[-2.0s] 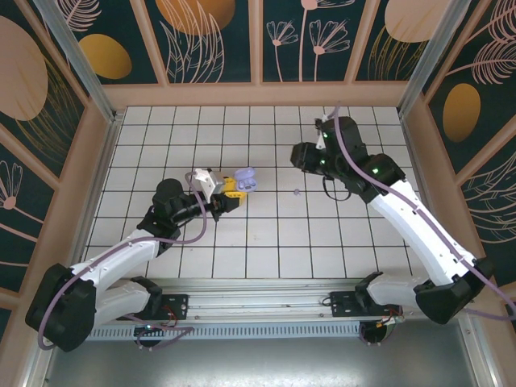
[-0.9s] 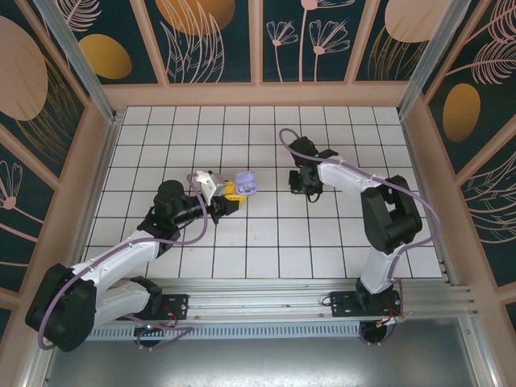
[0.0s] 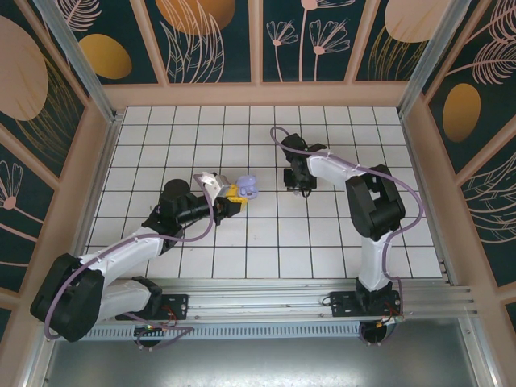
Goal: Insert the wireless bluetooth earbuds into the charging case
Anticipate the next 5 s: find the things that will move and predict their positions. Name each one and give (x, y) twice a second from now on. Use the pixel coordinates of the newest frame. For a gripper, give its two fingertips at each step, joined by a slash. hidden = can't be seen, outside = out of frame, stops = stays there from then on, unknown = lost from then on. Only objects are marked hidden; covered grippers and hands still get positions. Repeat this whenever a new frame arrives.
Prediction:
robot's right gripper: (294, 188)/(299, 188) (292, 192)/(299, 192) (294, 192)/(299, 192) (296, 189)/(299, 189) (295, 175)/(298, 175) (276, 181)/(278, 181) (252, 190)/(254, 189) (251, 193)/(252, 192) (252, 192)/(253, 190) (255, 193)/(256, 192) (255, 195)/(259, 191)

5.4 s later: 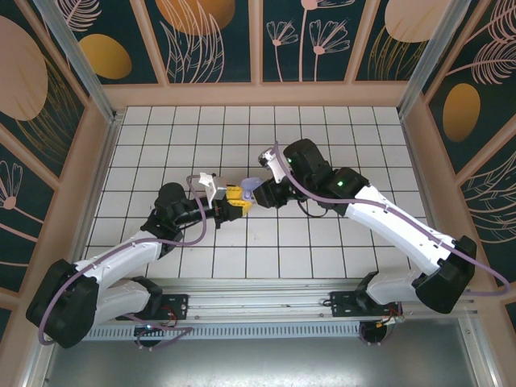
lavender charging case: (252, 190) (255, 187) (258, 185) (258, 187) (258, 187) (258, 184) (257, 179) (276, 176) (286, 188) (269, 182) (266, 178)
robot's left gripper: (248, 195)/(250, 201) (248, 193)/(250, 200) (253, 188)/(255, 195) (253, 189)/(256, 196) (254, 187)/(256, 194) (253, 183)/(255, 190) (253, 179)/(256, 187) (239, 176)/(249, 194) (231, 183)/(243, 199) (227, 184)/(239, 201) (224, 185)/(237, 202)
robot's right gripper: (255, 194)/(261, 189) (262, 182)/(268, 178) (271, 163)/(276, 162) (262, 173)/(266, 173) (267, 177)/(275, 177) (261, 179)/(267, 182) (259, 179)/(262, 181) (286, 168)/(289, 171) (288, 189)/(292, 192) (270, 178)/(273, 180) (264, 175)/(272, 180)

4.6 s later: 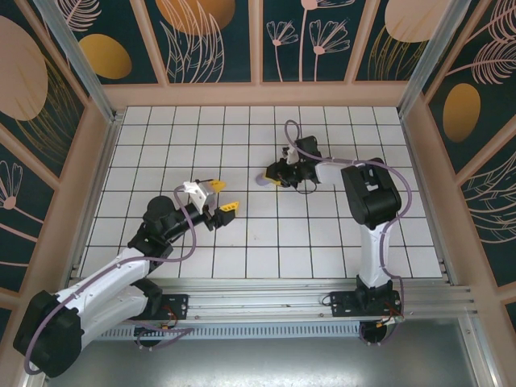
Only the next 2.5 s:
robot's left gripper: (226, 185)/(238, 202) (224, 185)/(237, 201) (198, 165)/(225, 179) (154, 161)/(184, 158) (138, 182)/(168, 176) (138, 182)/(168, 177)
robot's right gripper: (266, 176)/(269, 179) (264, 175)/(273, 180) (273, 161)/(285, 165) (334, 152)/(357, 157) (354, 172)/(380, 180) (358, 174)/(385, 181)

